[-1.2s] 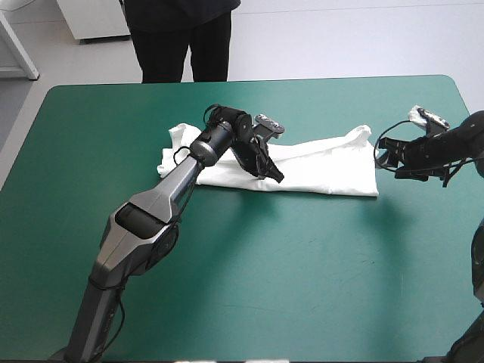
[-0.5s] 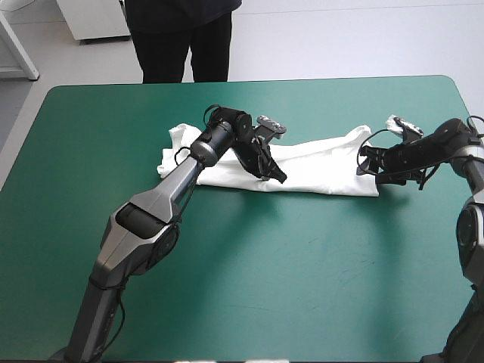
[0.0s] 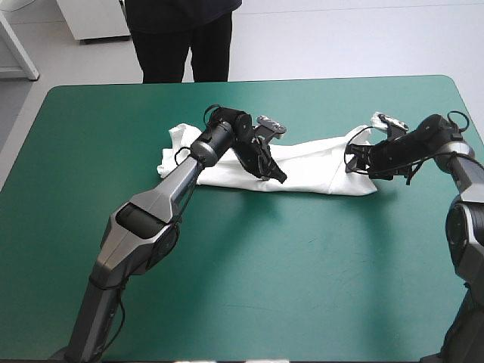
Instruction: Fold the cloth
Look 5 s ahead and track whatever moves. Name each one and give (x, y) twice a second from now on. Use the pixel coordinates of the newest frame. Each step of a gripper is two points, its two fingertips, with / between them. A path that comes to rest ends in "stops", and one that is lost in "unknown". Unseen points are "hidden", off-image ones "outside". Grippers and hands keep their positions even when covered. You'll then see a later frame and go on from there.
white cloth: (269, 163) (266, 161) (264, 156) (262, 150) (257, 145) (255, 143) (237, 149) (220, 152) (213, 155) stops
left gripper: (264, 180)/(267, 178) (264, 180)/(267, 178) (264, 180)/(267, 178) (264, 180)/(267, 178) (264, 180)/(267, 178) (222, 192)/(225, 191) (177, 242)/(180, 240) (164, 271)/(167, 268) (166, 266)/(169, 263) stops
right gripper: (346, 171)/(353, 166) (343, 175)/(345, 171) (333, 155)/(335, 152) (323, 136)/(325, 133) (306, 128)/(307, 125) (301, 125)/(302, 122) (261, 134)/(262, 131) (202, 147)/(203, 144) (186, 157)/(188, 154) (200, 162)/(204, 156) (215, 165)/(220, 159)

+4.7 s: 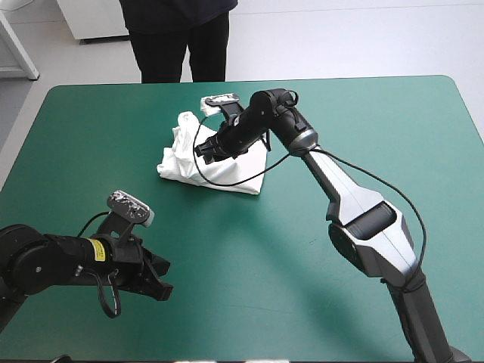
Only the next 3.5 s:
white cloth: (212, 158) (211, 158) (211, 158) (217, 158) (247, 156) (276, 155) (331, 153) (404, 156)
right gripper: (206, 163)/(211, 157) (221, 167)/(227, 161) (237, 170)/(242, 164) (256, 173)/(261, 166) (288, 172)/(292, 167) (320, 171)/(323, 168) (377, 169)/(379, 166) outside

